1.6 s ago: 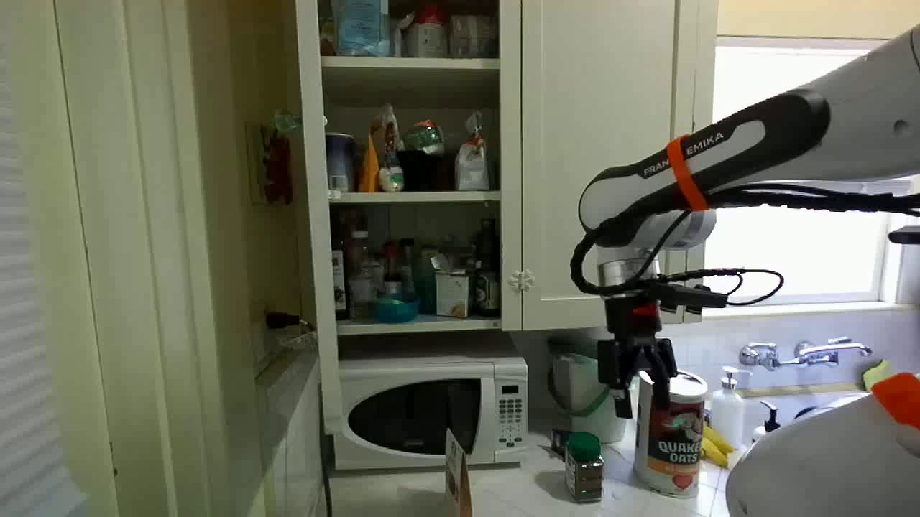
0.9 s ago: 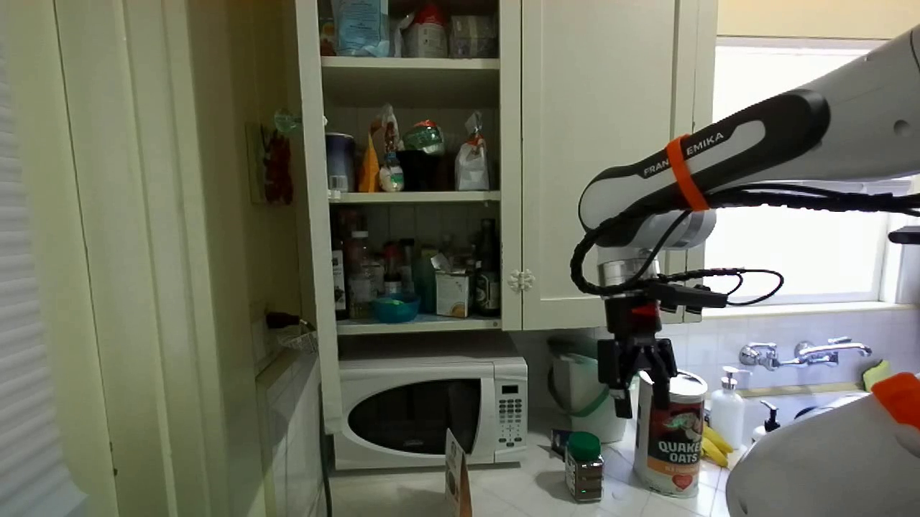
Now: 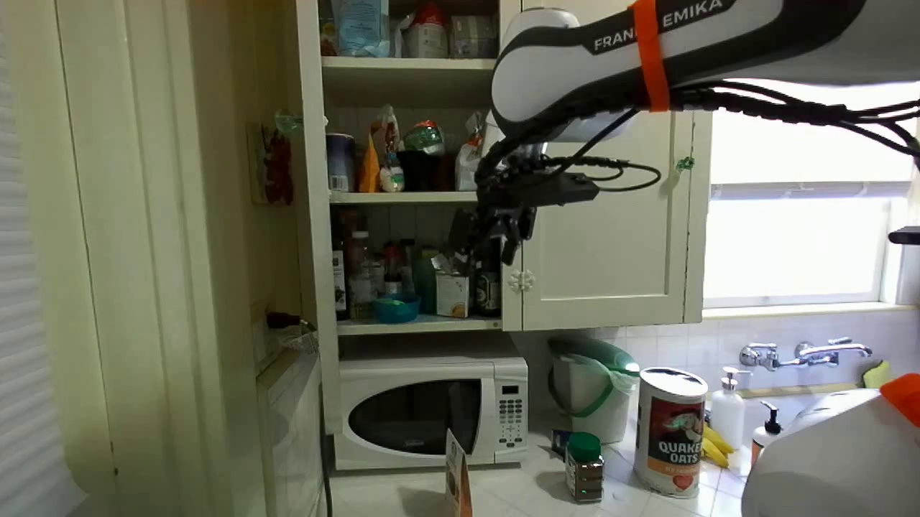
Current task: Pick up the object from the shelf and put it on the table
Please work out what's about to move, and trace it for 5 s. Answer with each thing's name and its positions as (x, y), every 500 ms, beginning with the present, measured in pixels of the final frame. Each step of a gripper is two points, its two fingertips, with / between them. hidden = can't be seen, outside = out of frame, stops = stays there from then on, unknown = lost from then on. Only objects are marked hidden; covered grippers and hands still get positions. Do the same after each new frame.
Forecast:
orange snack pouch: (369, 164) (369, 164) (369, 164) (369, 164) (369, 164) (369, 164) (366, 164) (365, 163) (370, 160) (387, 160) (453, 172)
gripper: (507, 267)/(467, 278) (474, 166)/(434, 176) (470, 165)/(431, 175) (432, 150)/(391, 151) (404, 126)/(364, 122) (385, 125)/(355, 121) (364, 135)/(352, 133) (362, 130)/(362, 130) (356, 126)/(356, 126) (388, 114)/(388, 114) (453, 132)/(452, 132)

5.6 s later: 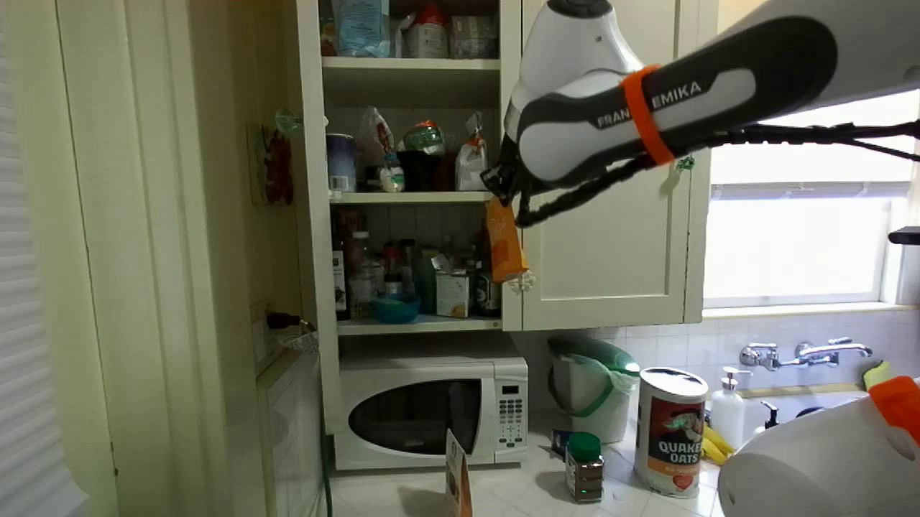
orange snack pouch: (505, 241) (510, 250) (512, 265) (518, 306) (510, 323) (506, 334) (512, 352) (525, 363) (536, 366) (535, 371) (534, 376)
gripper: (505, 203)/(504, 203) (512, 214)/(511, 214) (513, 230)/(512, 230) (515, 286)/(515, 286) (511, 297)/(510, 297) (504, 315)/(504, 315) (511, 331)/(511, 331) (533, 334)/(533, 334) (537, 347)/(537, 347) stops

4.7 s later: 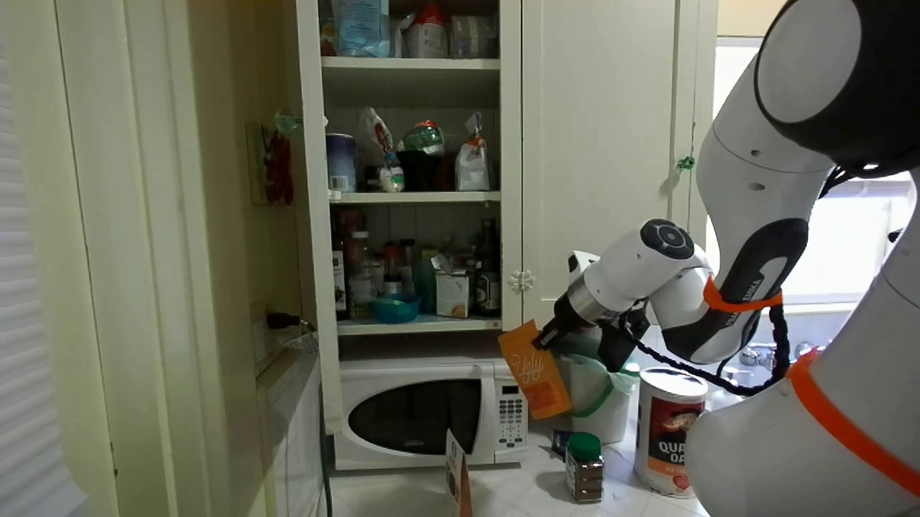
orange snack pouch: (535, 372) (533, 379) (532, 373) (526, 401) (522, 415) (519, 425) (508, 433) (503, 446) (510, 457) (519, 461) (519, 461)
gripper: (536, 346)/(535, 347) (537, 353)/(537, 353) (537, 349)/(536, 350) (534, 373)/(534, 374) (532, 388)/(532, 388) (530, 402)/(530, 403) (518, 410)/(518, 410) (512, 421)/(511, 422) (513, 430)/(511, 439) (503, 394)/(500, 422) (512, 338)/(505, 372)

